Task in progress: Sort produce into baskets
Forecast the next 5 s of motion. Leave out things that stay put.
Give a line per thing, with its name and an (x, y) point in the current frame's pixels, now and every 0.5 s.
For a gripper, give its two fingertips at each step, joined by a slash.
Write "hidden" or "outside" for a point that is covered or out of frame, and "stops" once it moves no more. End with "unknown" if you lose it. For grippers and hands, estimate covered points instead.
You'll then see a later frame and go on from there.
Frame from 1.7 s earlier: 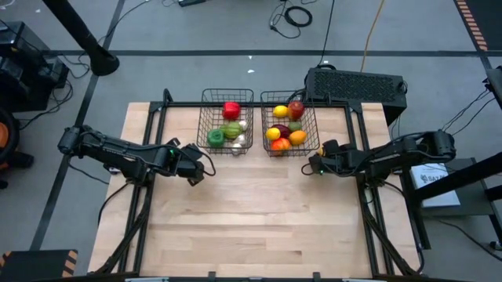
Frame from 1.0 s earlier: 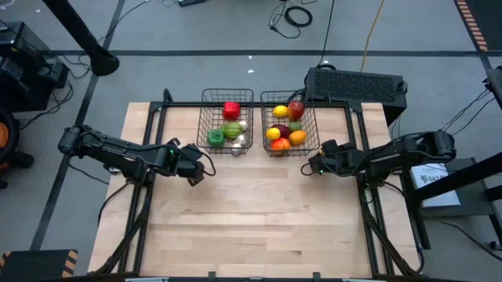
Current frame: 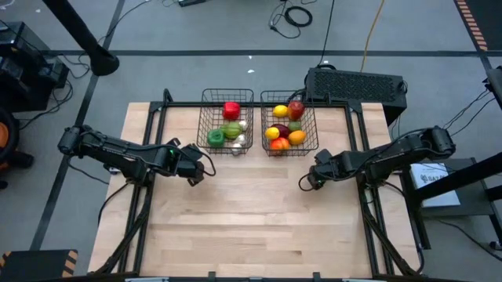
yellow lemon: (322, 163) (296, 168) (296, 156) (296, 144) (296, 139) (297, 142) (299, 146) stops
robot's left gripper: (192, 156)/(196, 162) (195, 156)/(199, 162) (196, 156)/(200, 162) (197, 156)/(201, 162) (200, 157)/(204, 164) (200, 157)/(204, 164) (212, 151)/(216, 158) (230, 176)/(232, 184) (226, 190)/(226, 191) (219, 188)/(219, 188) (206, 184)/(206, 185)
robot's right gripper: (318, 173)/(329, 166) (291, 177)/(298, 166) (284, 131)/(295, 120) (295, 131)/(306, 121) (294, 135)/(305, 127) (293, 137)/(306, 127) (292, 159)/(303, 145) (294, 188)/(296, 182) (298, 192)/(298, 192) (301, 193)/(301, 193) (306, 193)/(306, 193)

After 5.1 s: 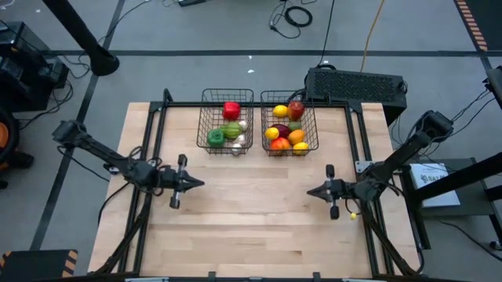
robot's left gripper: (204, 184)/(204, 185) (195, 169)/(195, 169) (193, 167)/(193, 167) (194, 169)/(194, 169) (196, 171)/(196, 171) (196, 157)/(196, 157) (196, 162)/(196, 162) (197, 165)/(197, 166) stops
robot's right gripper: (307, 193)/(307, 193) (309, 194)/(309, 194) (309, 194)/(309, 194) (308, 192)/(308, 192) (313, 184)/(313, 184) (311, 176)/(311, 176) (310, 171)/(310, 171) (316, 171)/(316, 171) stops

